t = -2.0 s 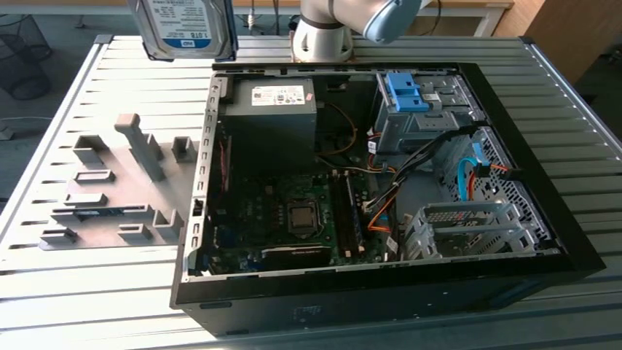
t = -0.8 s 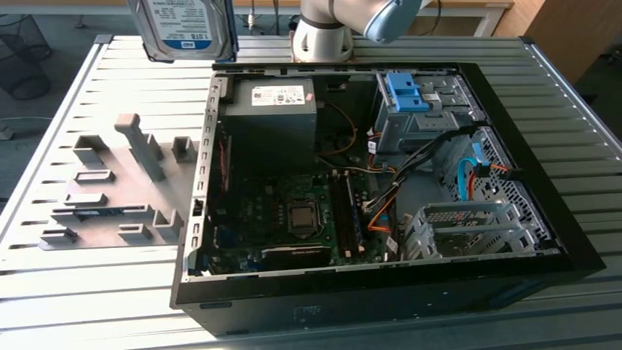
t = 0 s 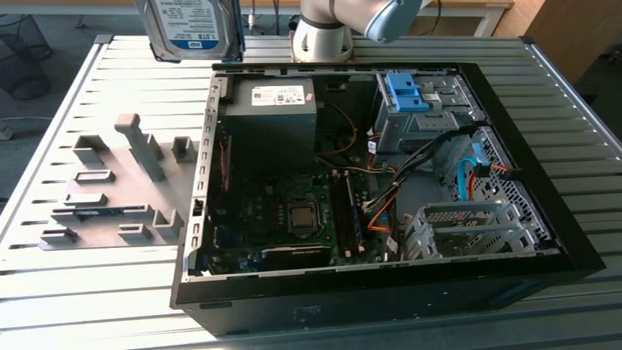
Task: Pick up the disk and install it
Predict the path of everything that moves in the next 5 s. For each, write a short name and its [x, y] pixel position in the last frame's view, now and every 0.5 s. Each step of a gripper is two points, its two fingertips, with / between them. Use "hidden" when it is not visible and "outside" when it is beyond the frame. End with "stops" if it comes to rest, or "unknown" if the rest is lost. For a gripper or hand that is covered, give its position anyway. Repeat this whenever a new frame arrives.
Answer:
hard disk in blue caddy: [191, 17] [195, 17] [199, 17] [203, 17] [208, 17] [212, 17] [217, 17] [220, 19] [223, 20] [226, 21] [229, 22]

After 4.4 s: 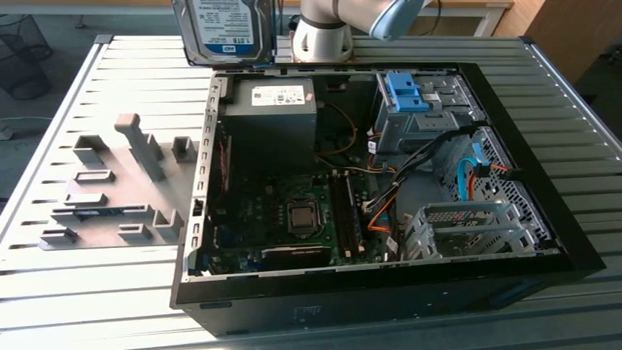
hard disk in blue caddy: [225, 20] [229, 21] [232, 22] [235, 23] [240, 25] [253, 25] [267, 25] [269, 28] [273, 30] [278, 31] [289, 32]

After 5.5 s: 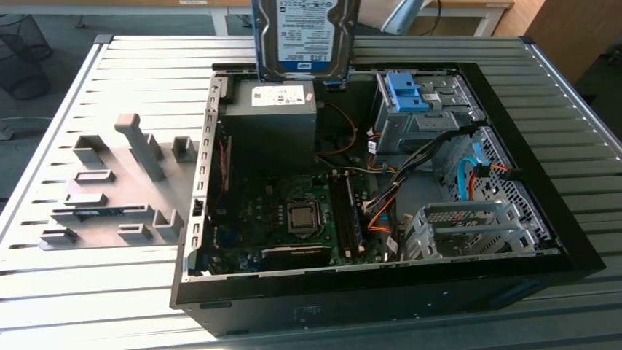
hard disk in blue caddy: [306, 32] [326, 32] [332, 32] [332, 32] [332, 32] [333, 34] [335, 37] [337, 43] [339, 49] [344, 54] [348, 60]
gripper: outside outside outside outside outside outside outside outside/[307, 3] outside/[309, 12] [311, 5]/[312, 21] [313, 9]/[316, 25]

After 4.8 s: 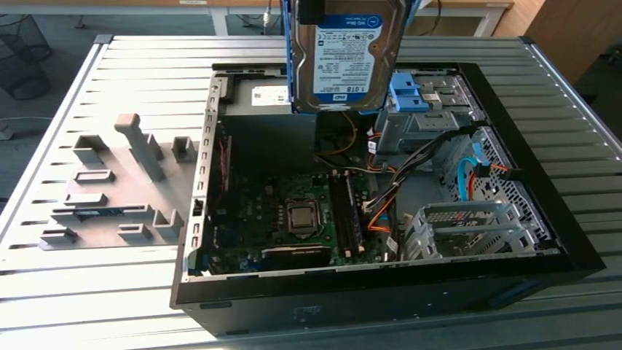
hard disk in blue caddy: [347, 57] [349, 64] [350, 70] [351, 73] [353, 77] [353, 78] [354, 79] [354, 84] [358, 87] [369, 87] [374, 87]
gripper: [313, 7]/[315, 23] [314, 13]/[316, 30] [316, 24]/[318, 42] [317, 32]/[320, 50] [317, 32]/[320, 51] [317, 32]/[320, 51] [318, 33]/[320, 51] [318, 38]/[321, 56] [320, 40]/[322, 59] [331, 41]/[334, 60] [340, 41]/[343, 60]

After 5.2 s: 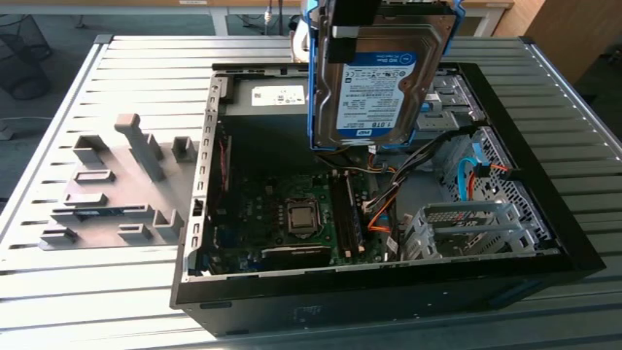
hard disk in blue caddy: [376, 87] [376, 87] [377, 89] [379, 94] [383, 107] [390, 115] [404, 120] [413, 133] [425, 144] [440, 152] [455, 160]
gripper: [340, 41]/[343, 60] [340, 41]/[344, 60] [341, 42]/[344, 61] [341, 45]/[345, 65] [344, 58]/[348, 78] [349, 67]/[353, 89] [364, 70]/[370, 91] [376, 76]/[383, 98] [383, 95]/[389, 118] [400, 102]/[408, 126] [419, 108]/[428, 132]

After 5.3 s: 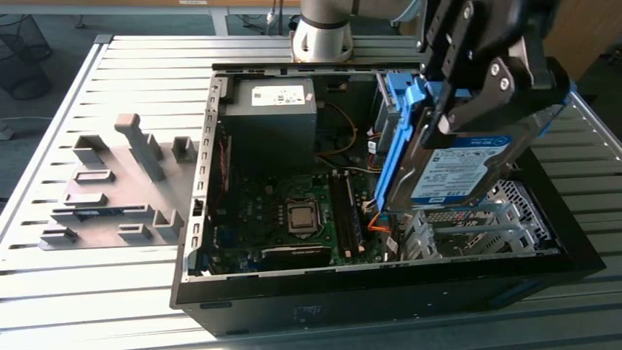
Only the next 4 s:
hard disk in blue caddy: [465, 165] [480, 170] [496, 173] [509, 175] [514, 179] [516, 181] stops
gripper: [425, 114]/[435, 139] [441, 120]/[452, 145] [462, 123]/[474, 148] [478, 127]/[490, 151] [484, 132]/[496, 155] [489, 133]/[502, 157] [490, 134]/[503, 157] [488, 134]/[500, 157] [487, 137]/[499, 160]

